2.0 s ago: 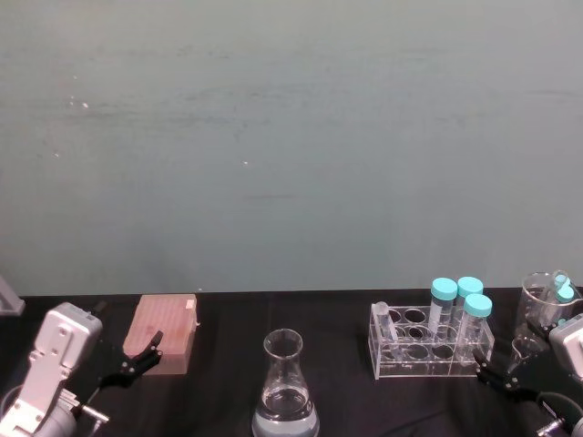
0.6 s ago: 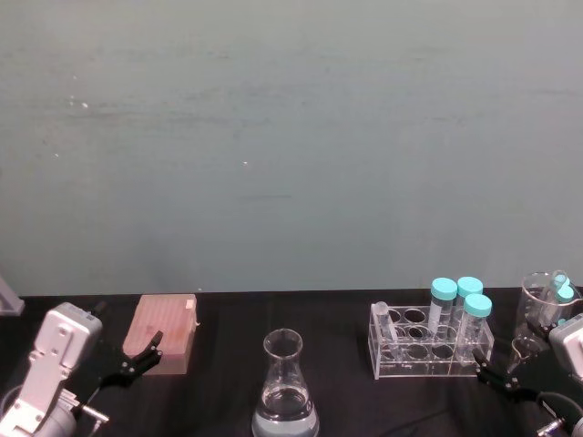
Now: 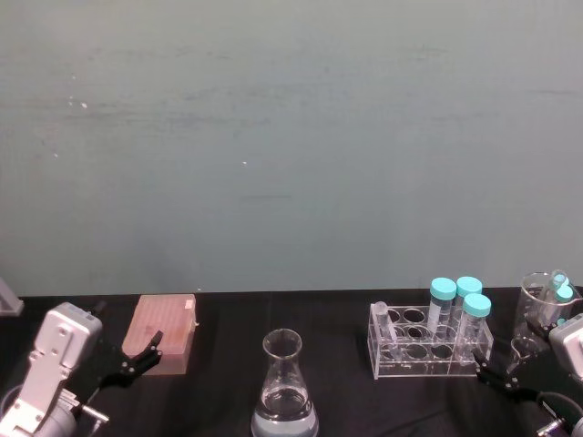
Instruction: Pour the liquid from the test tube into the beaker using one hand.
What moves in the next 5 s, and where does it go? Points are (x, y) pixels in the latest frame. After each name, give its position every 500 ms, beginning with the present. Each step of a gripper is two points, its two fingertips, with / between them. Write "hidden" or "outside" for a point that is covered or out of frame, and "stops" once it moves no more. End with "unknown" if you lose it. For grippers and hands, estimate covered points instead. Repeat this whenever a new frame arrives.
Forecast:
right gripper: (475, 351)/(528, 320) (439, 343)/(489, 306) (398, 327)/(445, 285) (367, 318)/(410, 275) (354, 321)/(396, 279) (352, 321)/(394, 281) (354, 321)/(395, 282) (355, 320)/(395, 284) (361, 316)/(391, 291) (369, 310)/(385, 300) (370, 310)/(386, 300)

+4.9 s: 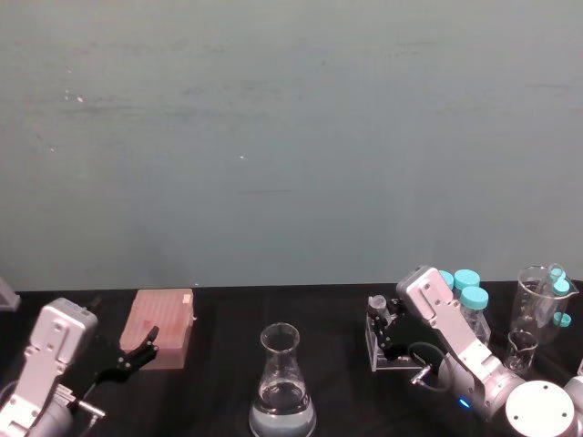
clear uncapped test tube: (386, 324) (389, 326) (389, 317) (385, 294) (369, 292) (349, 296) (332, 299) (325, 294) (320, 292) (318, 290) (315, 288)
right gripper: (369, 310)/(385, 300) (372, 311)/(389, 302) (372, 302)/(389, 293) (365, 276)/(381, 264) (348, 280)/(360, 266) (329, 292)/(337, 277) (313, 303)/(316, 286) (309, 300)/(310, 285) (305, 301)/(304, 286) (302, 302)/(300, 287) (300, 302)/(296, 288)

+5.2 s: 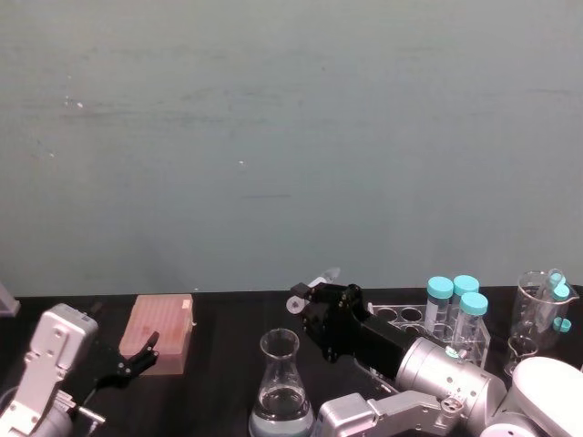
clear uncapped test tube: (314, 288) (314, 286) (312, 286) (309, 287) (307, 288) (307, 287) (308, 286) (308, 285) (311, 283) (322, 278) (333, 273)
right gripper: (299, 302)/(294, 289) (299, 302)/(293, 289) (298, 303)/(292, 290) (296, 304)/(290, 291) (295, 305)/(289, 292) (295, 305)/(289, 293) (296, 304)/(289, 294) (297, 304)/(289, 295) (299, 302)/(291, 294) (306, 289)/(305, 277) (313, 276)/(318, 261)

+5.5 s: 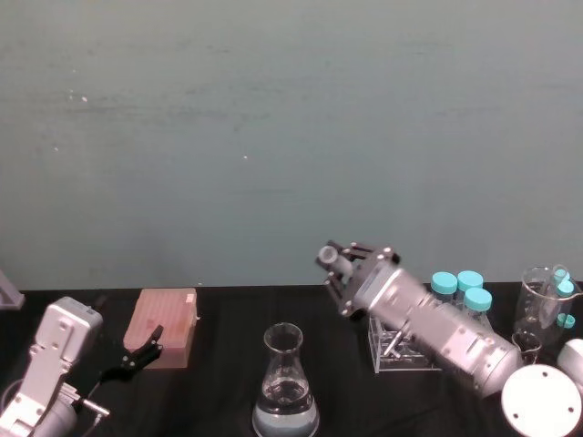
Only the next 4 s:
clear uncapped test tube: (344, 269) (362, 278) (380, 287) (398, 297) (395, 300) (394, 306) (393, 310) (390, 320) (391, 323)
right gripper: (320, 262)/(332, 244) (341, 267)/(355, 253) (362, 272)/(378, 262) (383, 277)/(402, 270) (381, 280)/(400, 274) (380, 286)/(398, 280) (378, 290)/(397, 284) (366, 297)/(397, 281) (360, 301)/(404, 278)

